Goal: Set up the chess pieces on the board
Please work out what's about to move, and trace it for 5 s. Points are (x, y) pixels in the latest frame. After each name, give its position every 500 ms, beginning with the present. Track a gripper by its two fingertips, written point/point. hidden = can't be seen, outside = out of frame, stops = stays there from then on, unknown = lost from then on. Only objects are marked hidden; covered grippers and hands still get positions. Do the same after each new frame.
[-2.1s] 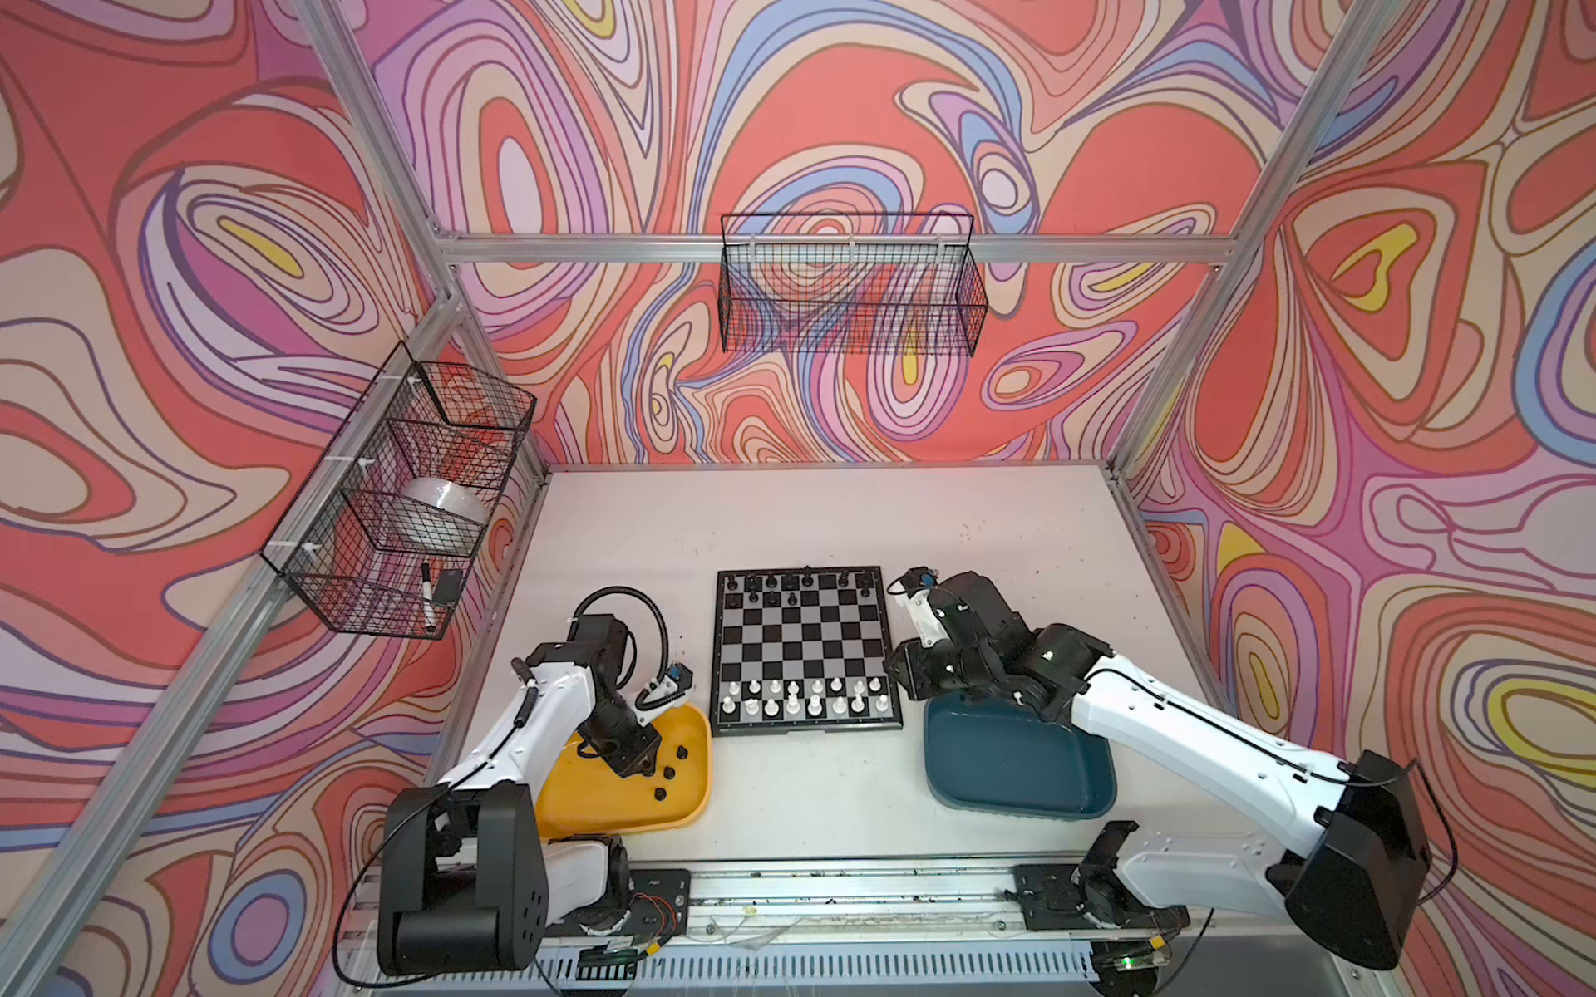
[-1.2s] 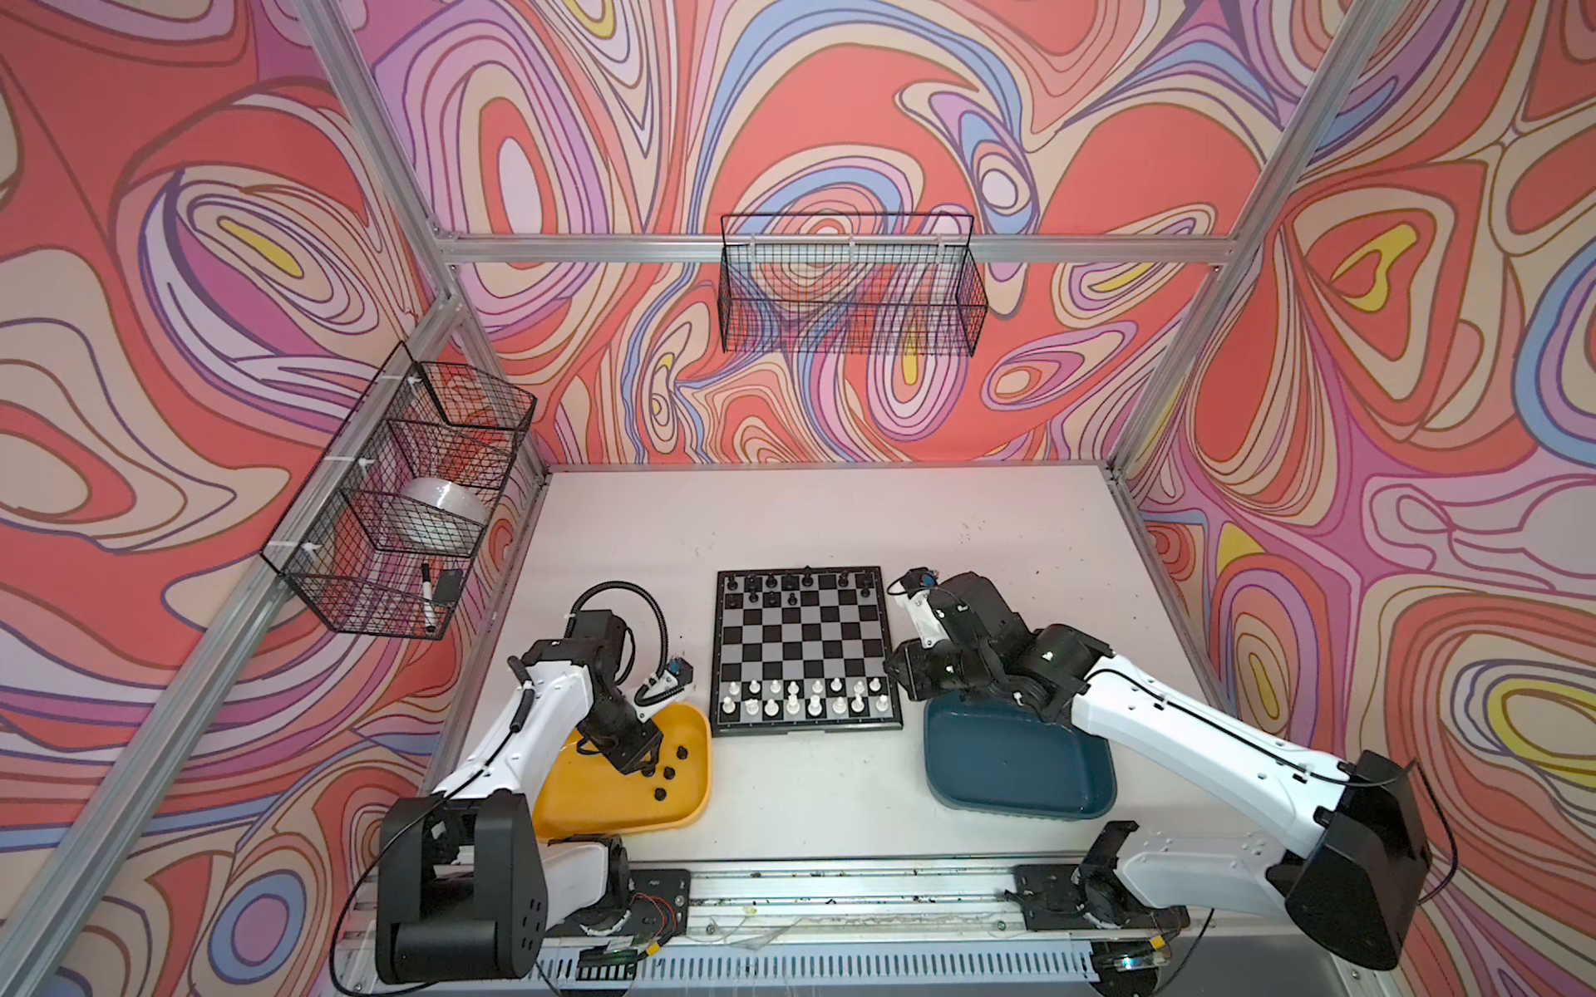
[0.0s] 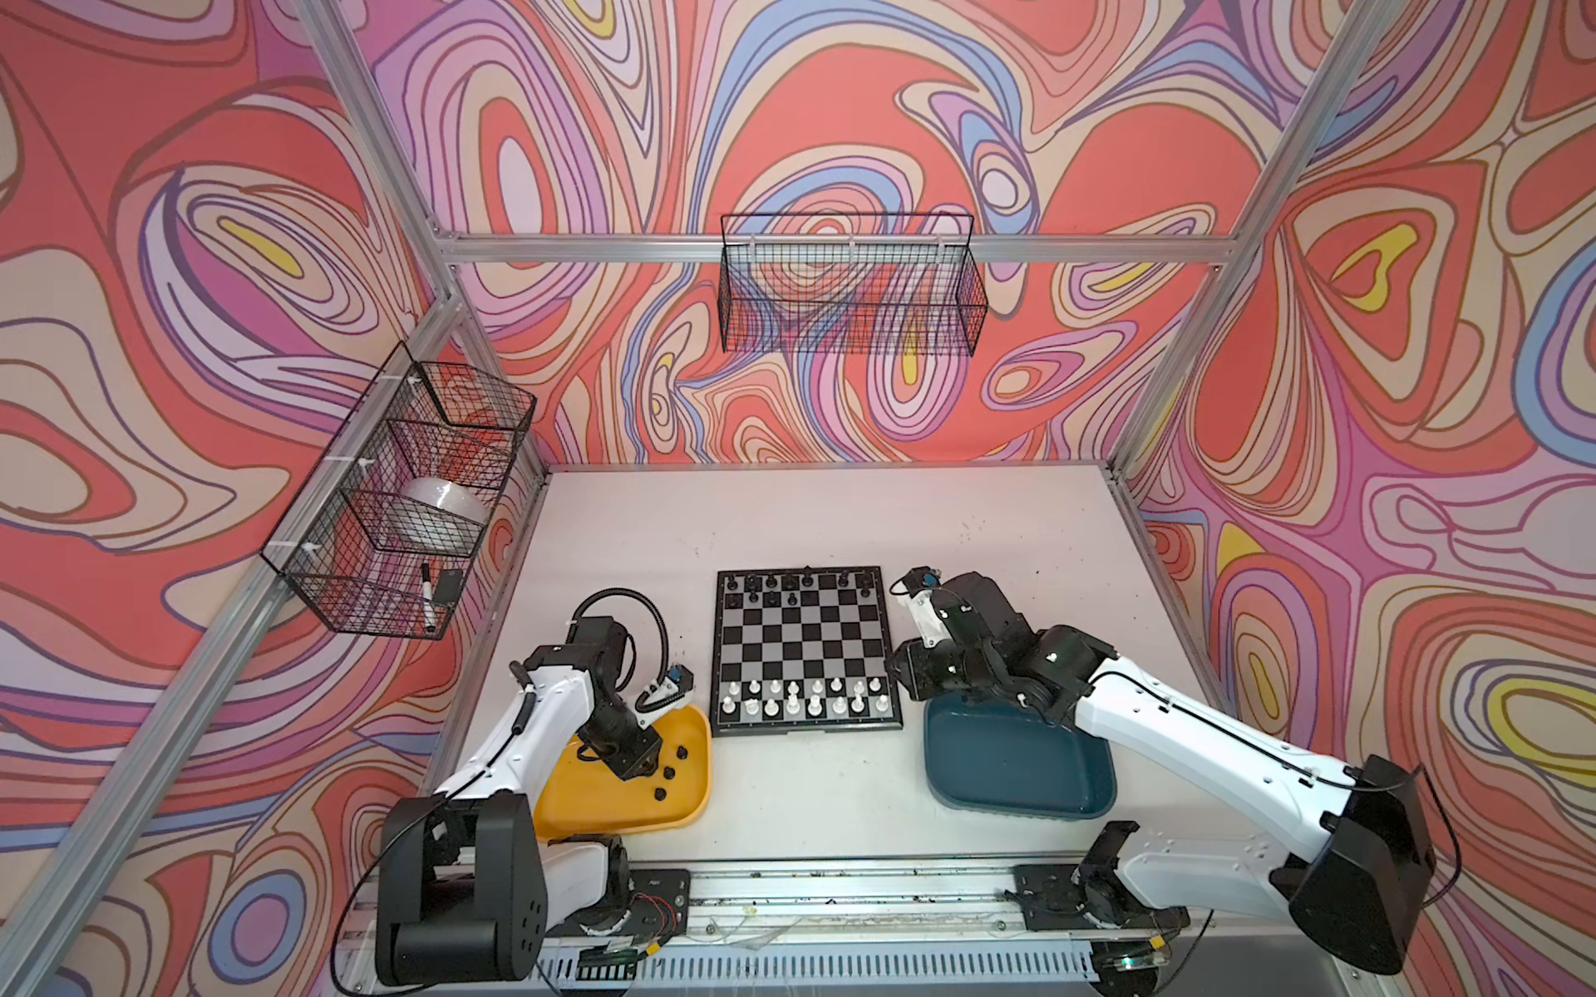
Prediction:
black chess piece: (648, 768) (648, 768) (648, 767) (645, 763) (637, 736) (655, 679) (733, 609) (792, 573) (828, 561) (834, 568) (838, 573)
robot's left gripper: (639, 757)/(652, 771) (639, 756)/(652, 769) (641, 759)/(650, 768) (641, 760)/(645, 764) (635, 731)/(638, 735) (648, 671)/(651, 675) (732, 608)/(735, 612) (805, 568)/(808, 572) (832, 559)/(835, 563) stops
robot's right gripper: (886, 666)/(894, 664) (886, 666)/(894, 664) (887, 666)/(894, 664) (887, 666)/(894, 665) (887, 666)/(894, 665) (886, 666)/(893, 664) (889, 670)/(896, 668) (901, 674)/(908, 672) (916, 678)/(924, 676) (927, 683)/(935, 682) (932, 689)/(940, 688)

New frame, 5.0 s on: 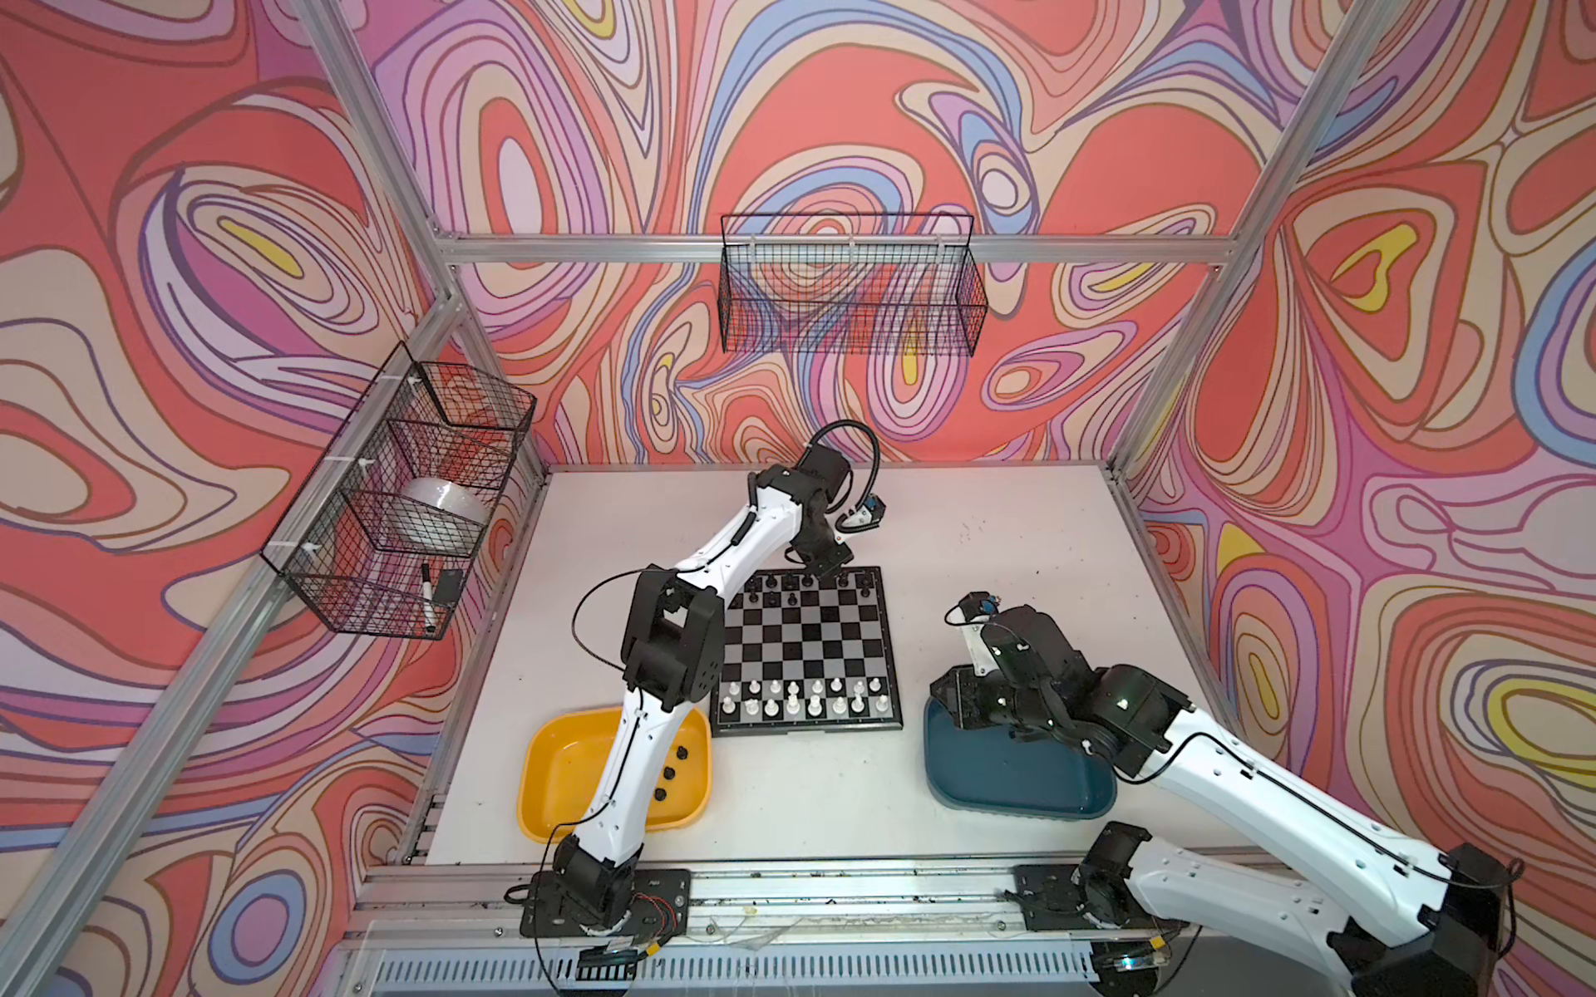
robot's left gripper: (834, 566)/(836, 569) (832, 560)/(834, 564) (829, 566)/(831, 569) (828, 570)/(831, 574) (830, 573)/(834, 579) (827, 569)/(836, 582) (826, 567)/(837, 583) (827, 554)/(840, 574) (826, 535)/(844, 564) (812, 534)/(832, 572) (777, 572)/(803, 619)

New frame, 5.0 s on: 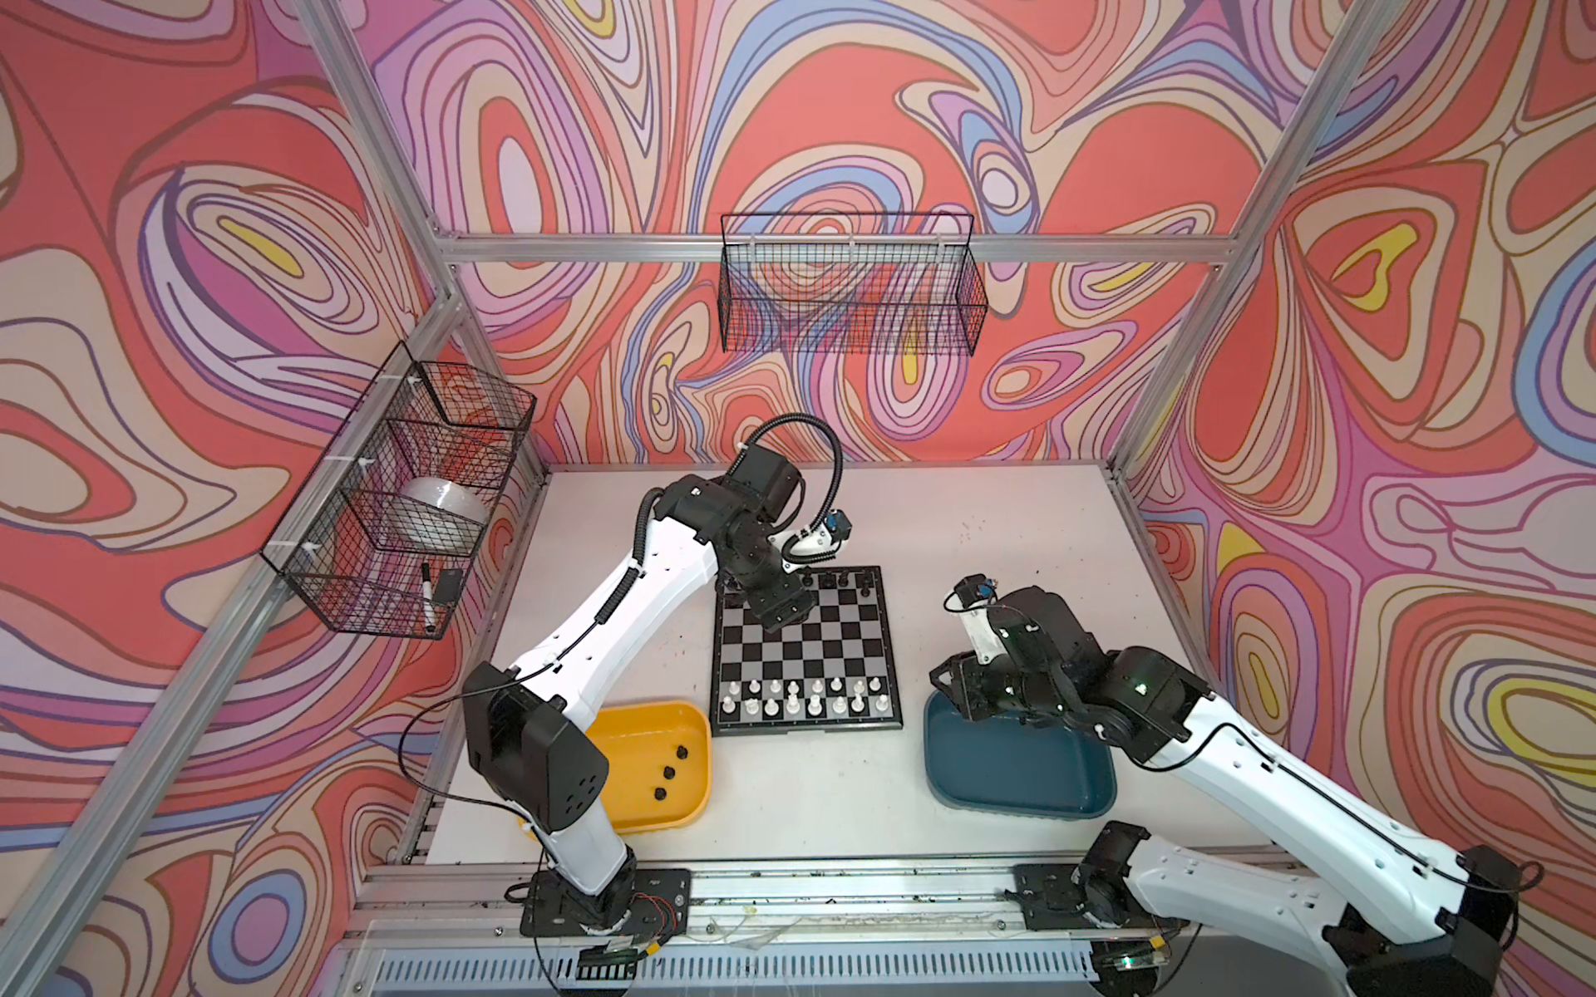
robot's left gripper: (777, 572)/(803, 619) (743, 585)/(780, 637) (724, 593)/(759, 639) (723, 611)/(757, 652) (706, 635)/(736, 682) (656, 686)/(691, 728) (643, 694)/(678, 729) (639, 713)/(671, 746) (646, 713)/(673, 742) (659, 723)/(679, 748) (667, 728)/(685, 751)
robot's right gripper: (932, 677)/(948, 672) (944, 670)/(972, 664) (920, 660)/(945, 658) (928, 660)/(952, 660) (912, 645)/(933, 647) (930, 655)/(949, 657) stops

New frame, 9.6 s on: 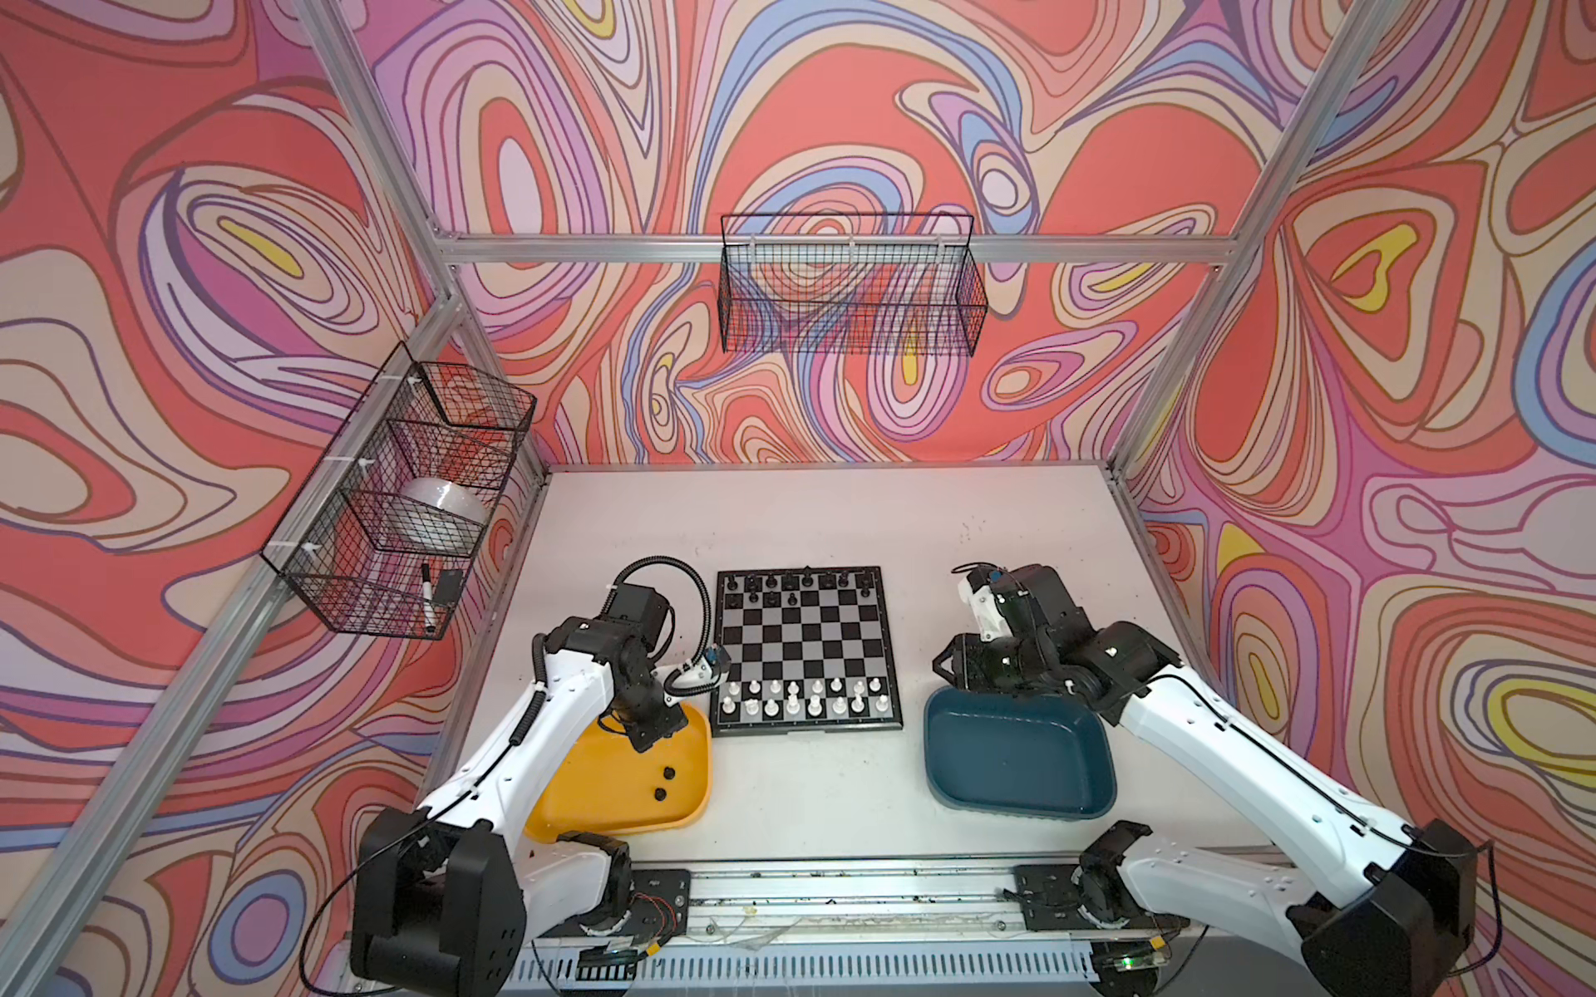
black chess pawn: (668, 730) (709, 679) (749, 629) (800, 595) (837, 591) (848, 592) stops
robot's left gripper: (667, 726)/(669, 730) (675, 668)/(677, 672) (724, 614)/(726, 617) (798, 592)/(799, 595) (837, 590)/(838, 593) (849, 587)/(850, 590) stops
robot's right gripper: (934, 665)/(950, 666) (932, 665)/(947, 665) (932, 665)/(947, 665) (938, 672)/(954, 673) (951, 678)/(967, 680) (947, 679)/(962, 681) (948, 685)/(964, 688) (950, 689)/(965, 691) stops

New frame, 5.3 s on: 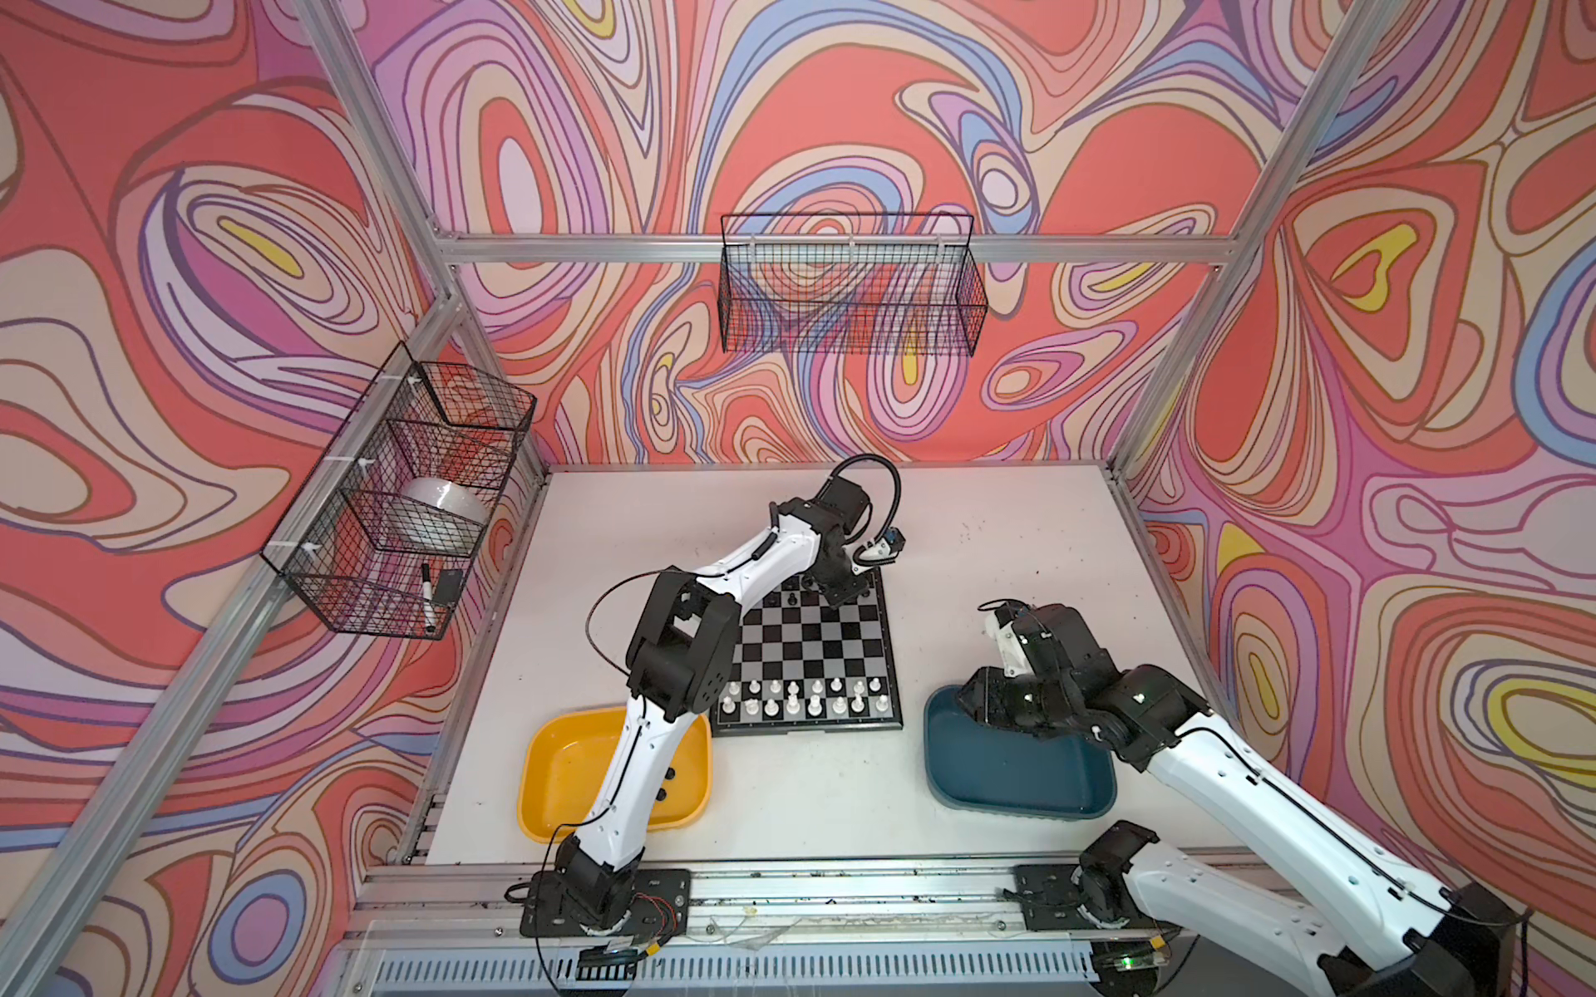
robot's left gripper: (851, 591)/(855, 599) (849, 591)/(855, 602) (845, 594)/(853, 607) (841, 593)/(850, 608) (827, 599)/(838, 620) (781, 610)/(795, 637) (709, 628)/(728, 657) (656, 723)/(673, 753) (653, 744)/(669, 772) stops
robot's right gripper: (955, 698)/(972, 701) (955, 699)/(972, 702) (956, 700)/(972, 703) (957, 699)/(973, 702) (957, 699)/(973, 701) (959, 695)/(974, 697) (949, 681)/(964, 683) (933, 661)/(947, 662) stops

